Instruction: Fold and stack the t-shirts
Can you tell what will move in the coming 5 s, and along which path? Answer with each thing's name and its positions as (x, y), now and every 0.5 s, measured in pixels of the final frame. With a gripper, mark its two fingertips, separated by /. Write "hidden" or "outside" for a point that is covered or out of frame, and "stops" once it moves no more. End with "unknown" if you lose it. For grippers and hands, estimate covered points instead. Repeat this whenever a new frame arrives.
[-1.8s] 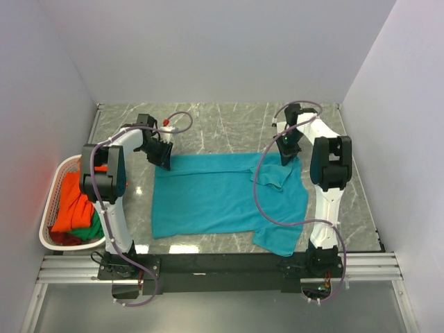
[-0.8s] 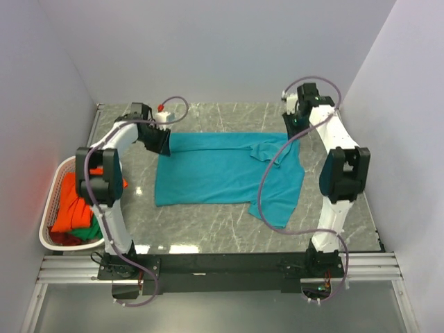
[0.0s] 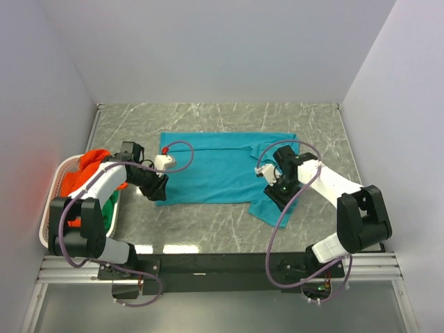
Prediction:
robot's left gripper: (162, 193)/(166, 199) (161, 194)/(166, 199) (159, 196)/(162, 200) (157, 199)/(159, 203) (159, 205)/(161, 210) (160, 205)/(160, 205) (155, 212)/(155, 212) (157, 202)/(159, 207) (161, 206)/(161, 207) (156, 199)/(156, 199) (157, 187)/(157, 187)
robot's right gripper: (282, 211)/(288, 203) (283, 209)/(288, 203) (288, 210)/(288, 210) (288, 209)/(288, 209) (287, 206)/(287, 206) (288, 206)/(288, 206) (289, 205)/(289, 205) (289, 200)/(289, 200) (289, 201)/(289, 201) (289, 193)/(289, 193) (289, 179)/(289, 179)

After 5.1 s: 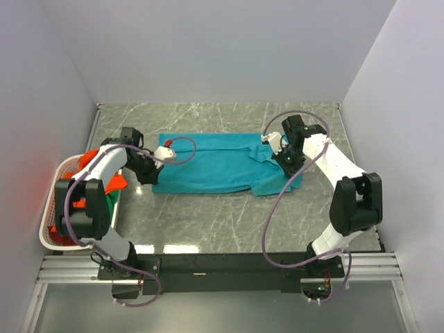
robot's left gripper: (157, 184)/(157, 184) (160, 167)/(160, 167) (161, 161)/(161, 161) (161, 154)/(161, 154) (162, 153)/(162, 153) (159, 149)/(164, 153) (150, 161)/(158, 164) (152, 167)/(161, 169) (158, 171)/(158, 171) (155, 172)/(159, 173) (160, 150)/(166, 153)
robot's right gripper: (288, 177)/(288, 177) (285, 165)/(285, 165) (285, 158)/(285, 158) (284, 155)/(284, 155) (284, 153)/(284, 153) (285, 154)/(290, 150) (290, 170)/(297, 169) (289, 176)/(298, 176) (298, 179)/(298, 179) (300, 181)/(301, 181) (296, 158)/(298, 158)

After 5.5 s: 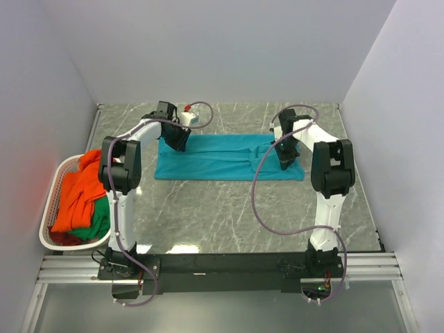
robot's left gripper: (181, 148)/(184, 151) (179, 155)/(185, 159) (222, 149)/(227, 154) (248, 163)/(254, 165) (253, 165)/(260, 167) (251, 168)/(258, 169) (243, 161)/(250, 162) (235, 160)/(242, 161) (225, 157)/(232, 159) (220, 159)/(227, 160) (217, 159)/(224, 160)
robot's right gripper: (283, 169)/(284, 169) (282, 157)/(286, 156) (279, 160)/(284, 161) (280, 162)/(286, 163) (282, 162)/(288, 163) (283, 163)/(288, 163) (279, 158)/(279, 158) (271, 144)/(271, 144) (271, 132)/(271, 132) (266, 135)/(266, 135) (264, 130)/(268, 135)

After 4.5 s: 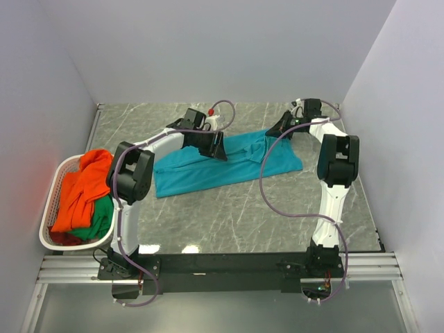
teal t-shirt: (226, 163) (226, 163) (226, 163) (226, 163) (226, 163) (226, 163) (226, 163) (223, 163) (221, 167) (221, 173) (222, 175)
robot's left gripper: (220, 159)/(227, 160) (217, 159)/(224, 160) (215, 160)/(222, 161) (213, 161)/(220, 162) (211, 160)/(218, 161) (208, 159)/(215, 160) (192, 141)/(197, 143) (177, 159)/(179, 161) (182, 185)/(183, 187) (192, 178)/(195, 184) (200, 205)/(200, 209)
robot's right gripper: (266, 134)/(266, 134) (264, 132)/(268, 136) (264, 153)/(270, 157) (256, 157)/(263, 161) (245, 149)/(251, 152) (239, 148)/(246, 152) (260, 157)/(260, 157) (269, 158)/(269, 158) (262, 145)/(262, 145) (261, 137)/(268, 137) (289, 151)/(296, 152)

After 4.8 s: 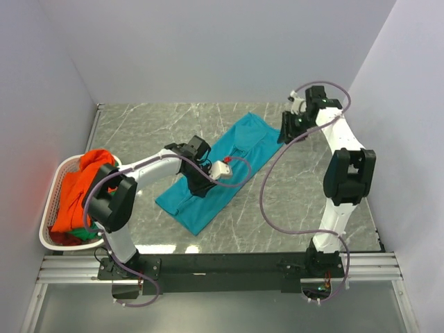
teal t-shirt: (221, 173) (223, 180) (230, 193) (234, 201) (232, 196) (224, 167) (222, 164) stops
robot's left gripper: (204, 192)/(204, 197) (206, 214)/(206, 217) (243, 236)/(243, 241) (247, 157)/(251, 160) (238, 159)/(240, 158) (215, 131)/(219, 130) (201, 110)/(217, 113) (178, 105)/(196, 122) (199, 204)/(201, 225) (207, 217)/(207, 227) (205, 219)/(204, 230)
robot's right gripper: (278, 142)/(285, 143) (296, 152)/(303, 153) (299, 157)/(306, 158) (298, 153)/(304, 155) (299, 155)/(305, 157) (299, 155)/(305, 157) (304, 140)/(313, 140) (280, 137)/(295, 114) (257, 214)/(255, 196) (256, 221)/(252, 212) (255, 218)/(252, 211)

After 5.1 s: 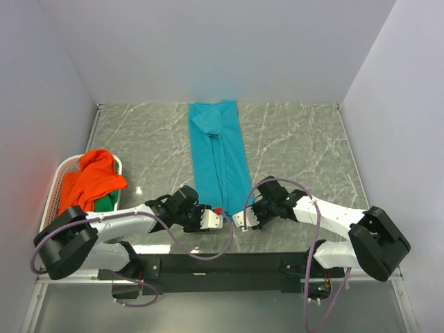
teal t-shirt: (221, 162) (222, 165) (222, 169) (221, 165) (220, 157) (218, 150) stops
robot's left gripper: (205, 219)/(204, 228) (203, 224)/(203, 224) (202, 229)/(202, 229) (197, 200)/(197, 200) (195, 176)/(195, 176) (194, 151)/(194, 151) (190, 136)/(194, 147) (186, 162)/(188, 174) (191, 171)/(191, 183) (192, 178)/(191, 183) (192, 178)/(191, 183)
robot's right gripper: (255, 217)/(252, 211) (253, 218)/(253, 218) (251, 225)/(251, 225) (248, 201)/(248, 201) (245, 178)/(245, 178) (241, 152)/(241, 152) (242, 148)/(242, 141) (246, 172)/(246, 167) (243, 183)/(243, 179) (243, 185)/(242, 178) (240, 182)/(239, 177)

